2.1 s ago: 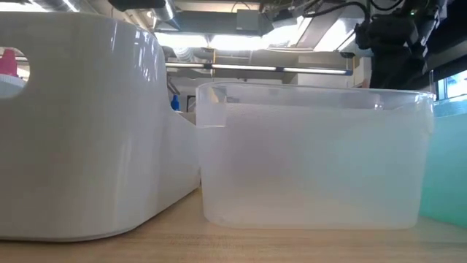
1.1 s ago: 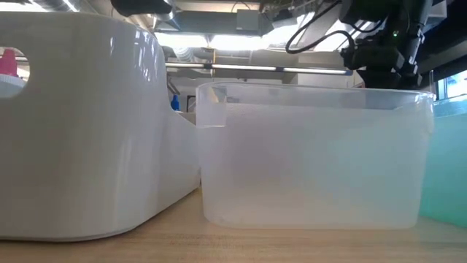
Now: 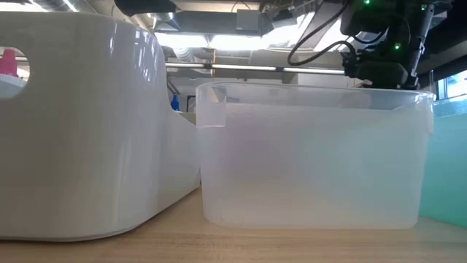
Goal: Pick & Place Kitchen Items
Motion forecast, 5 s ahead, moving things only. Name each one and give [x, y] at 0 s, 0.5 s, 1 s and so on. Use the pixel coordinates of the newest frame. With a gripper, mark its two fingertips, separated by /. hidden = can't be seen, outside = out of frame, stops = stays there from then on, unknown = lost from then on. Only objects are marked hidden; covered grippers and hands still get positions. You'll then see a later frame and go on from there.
orange cereal box: hidden hidden [402, 54] [394, 50] [376, 80] [359, 109] [351, 122] stops
robot's left gripper: [178, 7]/outside [177, 8]/outside [177, 8]/outside [178, 7]/outside [177, 5]/outside [177, 5]/outside [177, 4]/outside [177, 4]/outside [175, 2]/outside [169, 7]/outside [162, 8]/outside
robot's right gripper: [372, 128]/[377, 127] [381, 106]/[384, 105] [417, 26]/[411, 32] [393, 42]/[381, 47] [362, 89]/[351, 91] [349, 110]/[338, 111] [343, 108]/[323, 107] [348, 60]/[335, 67] [328, 78]/[334, 85] [325, 98]/[335, 105] [323, 112]/[334, 117]

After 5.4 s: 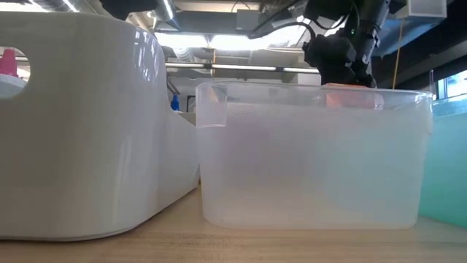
green cereal box: hidden hidden hidden hidden [367, 78] [429, 45] [448, 51] [399, 100] [381, 113] [372, 123] [370, 125]
robot's right gripper: [324, 116]/[334, 122] [324, 118]/[333, 123] [325, 119]/[330, 121] [333, 109]/[336, 110] [361, 55]/[362, 56] [433, 11]/[426, 20] [453, 17]/[435, 25] [391, 71]/[376, 73] [376, 86]/[360, 88] [363, 93]/[349, 94] [369, 92]/[342, 95]

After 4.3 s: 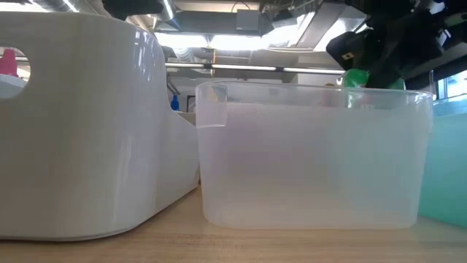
robot's right gripper: [366, 94]/[351, 96] [365, 91]/[344, 94] [374, 81]/[340, 87] [383, 12]/[348, 31] [321, 17]/[313, 33] [299, 77]/[298, 85] [295, 103]/[295, 107] [296, 103]/[296, 108] [297, 110]/[296, 116] [293, 113]/[293, 119] [293, 115]/[293, 121]

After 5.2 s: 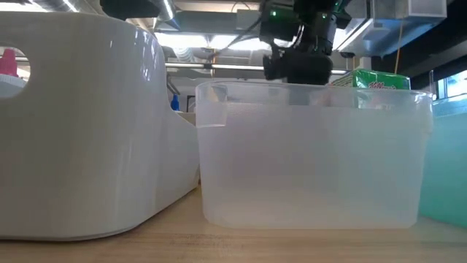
spice jar with white barcode label: hidden hidden hidden hidden hidden [307, 56] [294, 40] [272, 56] [256, 90] [248, 122] [242, 136]
translucent plastic bin: [314, 155] [314, 155] [314, 155] [314, 155] [314, 155] [314, 155] [314, 155] [314, 155] [312, 155] [308, 155] [304, 155]
robot's left gripper: [160, 11]/outside [158, 10]/outside [158, 10]/outside [158, 10]/outside [158, 10]/outside [157, 10]/outside [157, 11]/outside [155, 11]/outside [154, 12]/outside [150, 8]/outside [150, 8]/outside
robot's right gripper: [297, 129]/[295, 133] [299, 142]/[297, 144] [299, 142]/[297, 144] [302, 140]/[301, 142] [305, 102]/[303, 105] [314, 17]/[302, 28] [315, 1]/[289, 16] [270, 43]/[258, 61] [246, 97]/[240, 107] [246, 118]/[242, 125] [239, 120]/[236, 127]

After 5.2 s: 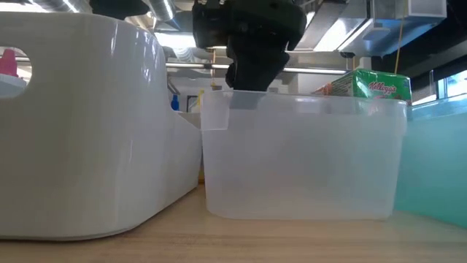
robot's left gripper: [149, 8]/outside [147, 6]/outside outside [182, 2]/outside [181, 78]/[167, 71] [179, 131]/[161, 130] [181, 137]/[163, 137] [180, 138]/[162, 137] [180, 138]/[163, 136] [180, 138]/[163, 136] [178, 143]/[160, 143]
robot's right gripper: [236, 116]/[232, 124] [243, 78]/[237, 91] [279, 20]/[269, 35] outside outside outside outside outside outside outside outside

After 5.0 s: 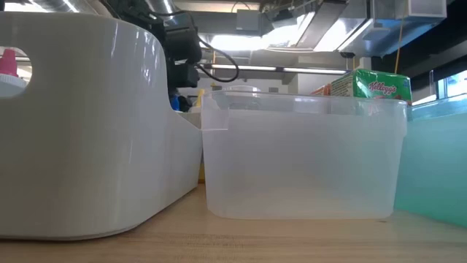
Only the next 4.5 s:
clear jar of brown spice: hidden hidden hidden hidden hidden hidden hidden hidden [262, 45] [267, 124]
robot's left gripper: [178, 143]/[160, 143] [178, 152]/[159, 152] [176, 169]/[156, 170] [180, 166]/[163, 167] [178, 166]/[167, 167] [178, 122]/[169, 122] [180, 36]/[170, 27] outside [281, 90]/[278, 78] [284, 133]/[283, 130]

